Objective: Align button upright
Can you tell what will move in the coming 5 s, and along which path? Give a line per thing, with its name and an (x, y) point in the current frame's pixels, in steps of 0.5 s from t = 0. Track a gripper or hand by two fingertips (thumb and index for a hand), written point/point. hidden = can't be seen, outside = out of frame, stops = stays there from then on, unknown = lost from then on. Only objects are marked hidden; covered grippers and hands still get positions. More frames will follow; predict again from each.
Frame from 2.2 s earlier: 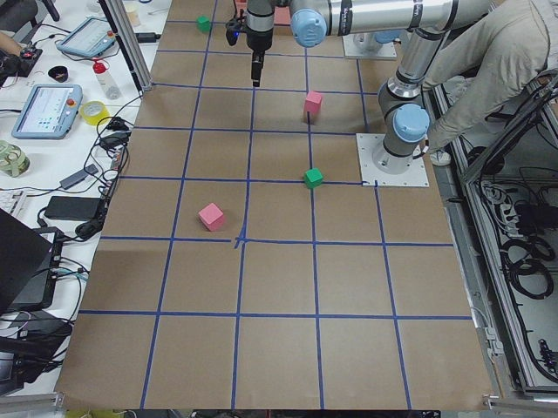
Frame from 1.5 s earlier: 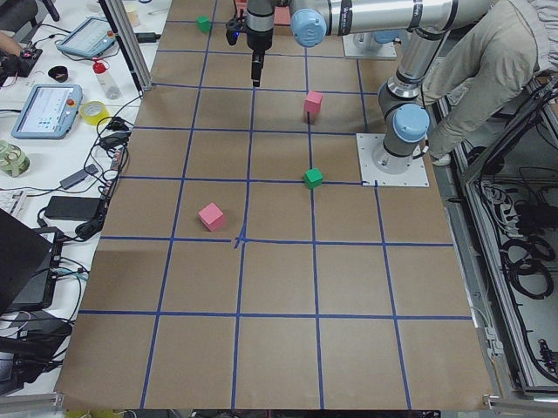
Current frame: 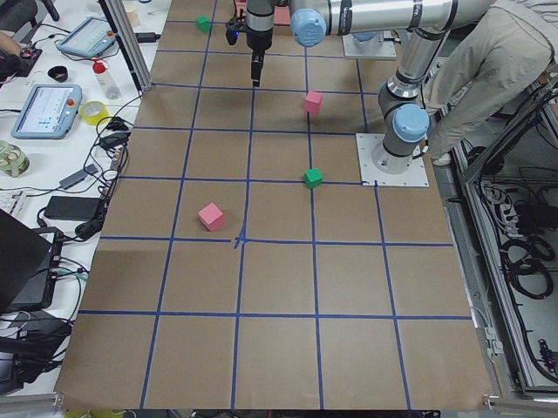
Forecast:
human hand on the left: outside outside outside outside outside outside outside (514, 61)/(511, 72) (532, 122)/(529, 136) (550, 183)/(547, 200) outside
robot's right gripper: outside outside (266, 3)/outside (265, 7)/outside (264, 9)/outside (265, 12)/(263, 2) (267, 14)/(264, 5) (266, 15)/(264, 8) (264, 12)/(263, 7) outside outside

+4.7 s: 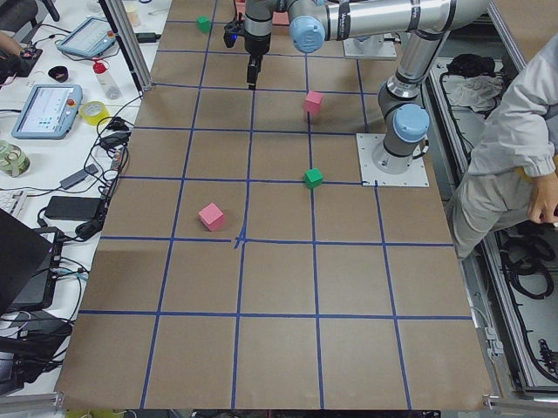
robot's right gripper: outside outside (240, 41)/(240, 36) (244, 77)/(244, 71) (251, 89)/(251, 84) (254, 92)/(254, 86) (256, 93)/(256, 87) (251, 85)/(250, 75) (252, 36)/(252, 25) outside outside

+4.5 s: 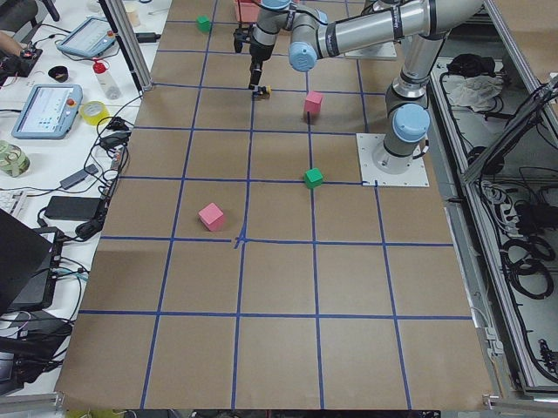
robot's left gripper: (251, 90)/(252, 73) (253, 90)/(252, 73) (256, 95)/(253, 79) (260, 100)/(257, 83) (261, 100)/(258, 86) (263, 100)/(261, 92) (266, 102)/(262, 86) (266, 98)/(265, 91) (264, 85)/(261, 79) (259, 72)/(253, 68) (264, 73)/(257, 70)

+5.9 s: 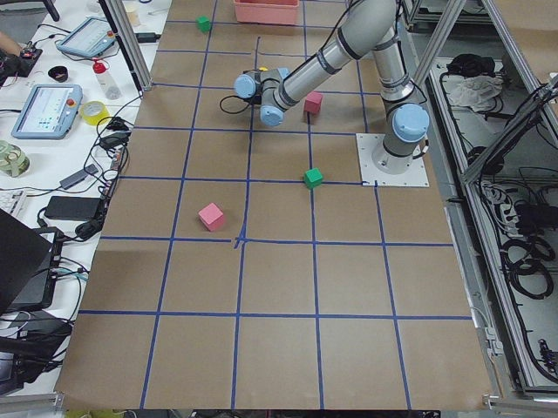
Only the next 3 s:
robot's left gripper: (268, 75)/(261, 74) (270, 77)/(263, 76) (273, 78)/(264, 77) (277, 80)/(258, 78) (269, 92)/(250, 87) (249, 108)/(235, 95) (236, 105)/(229, 87)

